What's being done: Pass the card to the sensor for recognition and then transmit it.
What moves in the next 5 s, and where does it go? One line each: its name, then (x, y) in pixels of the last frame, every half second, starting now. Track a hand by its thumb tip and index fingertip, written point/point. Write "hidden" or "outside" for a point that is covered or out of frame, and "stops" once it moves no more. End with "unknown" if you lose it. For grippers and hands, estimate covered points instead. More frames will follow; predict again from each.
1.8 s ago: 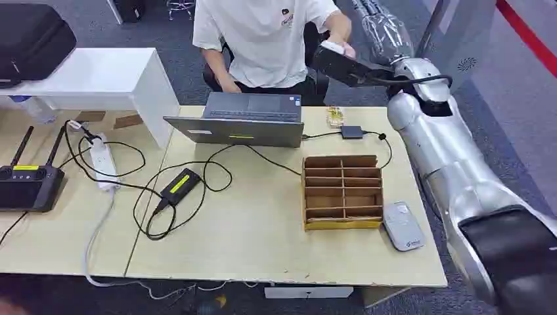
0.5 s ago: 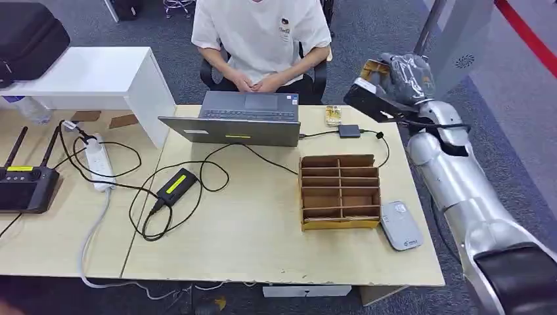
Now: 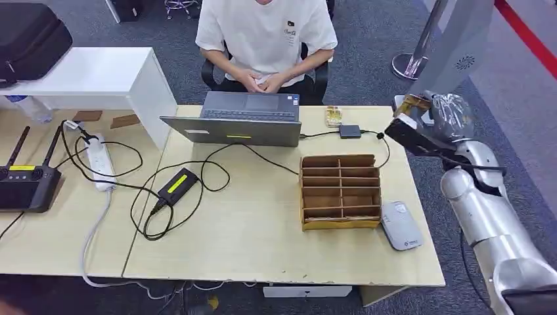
yellow card: (413, 107) (424, 151) (432, 187) (432, 207) (426, 193) (416, 136) (380, 80) (338, 74) (333, 99) (336, 112) (337, 116)
robot hand: (414, 111)/(426, 96) (427, 156)/(438, 141) (435, 192)/(446, 179) (436, 212)/(446, 199) (429, 197)/(439, 184) (418, 140)/(426, 124) (380, 84)/(385, 67) (336, 79)/(339, 39) (326, 107)/(333, 40) (338, 134)/(352, 64) (354, 171)/(374, 108)
human hand on the left: (261, 77)/(264, 90) (261, 76)/(265, 90) (261, 75)/(266, 89) (261, 73)/(267, 88) (259, 76)/(263, 89) (253, 85)/(253, 93) (249, 89)/(247, 95) stops
human hand on the right: (259, 83)/(262, 90) (260, 83)/(260, 90) (262, 83)/(259, 90) (263, 82)/(260, 90) (288, 81)/(287, 90) (350, 78)/(355, 91) (361, 74)/(372, 89) (331, 79)/(343, 88) (330, 96)/(343, 103) (329, 111)/(342, 118) (329, 118)/(338, 124)

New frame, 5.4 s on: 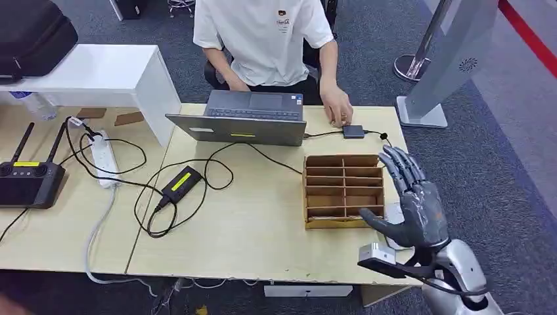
robot hand: (361, 211)/(379, 155) (359, 233)/(373, 181) (358, 235)/(371, 185) (357, 238)/(369, 190) (353, 235)/(366, 189) (350, 232)/(364, 186) (351, 231)/(365, 185) (356, 226)/(365, 195) (362, 217)/(362, 208) (362, 212)/(361, 204) (361, 205)/(359, 197)
human hand on the left: (250, 88)/(247, 94) (250, 88)/(247, 94) (255, 86)/(253, 93) (260, 85)/(258, 93) (262, 84)/(261, 92) (263, 84)/(261, 92) (264, 84)/(262, 92) (264, 84)/(262, 92) (262, 85)/(260, 93) (258, 87)/(256, 93) (254, 88)/(253, 94)
human hand on the right: (330, 119)/(338, 124) (329, 120)/(339, 124) (299, 104)/(306, 110) (270, 89)/(273, 96) (258, 83)/(260, 90) (259, 84)/(260, 90) (259, 84)/(260, 90) (259, 84)/(260, 90) (258, 84)/(261, 91) (258, 85)/(262, 92) (269, 91)/(273, 97)

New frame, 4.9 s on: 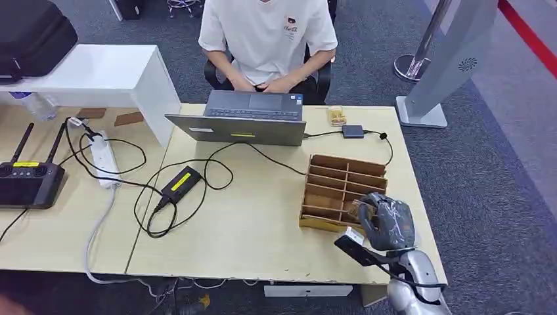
yellow card: (360, 210) (357, 197) (352, 178) (342, 138) (332, 99) (334, 93) (343, 111) (343, 115) (341, 115) (339, 114) (336, 115)
robot hand: (362, 208)/(360, 200) (358, 194)/(356, 186) (353, 176)/(351, 165) (345, 141)/(346, 115) (337, 105)/(340, 66) (363, 89)/(374, 39) (411, 87)/(434, 28) outside outside outside outside
human hand on the right: (258, 86)/(263, 92) (313, 109)/(313, 118) (356, 124)/(352, 136) (348, 107)/(348, 119) (339, 89)/(345, 102) (337, 91)/(346, 101) (339, 106)/(350, 110) (336, 114)/(346, 117) (315, 108)/(321, 112) (270, 83)/(269, 91) (256, 79)/(259, 88)

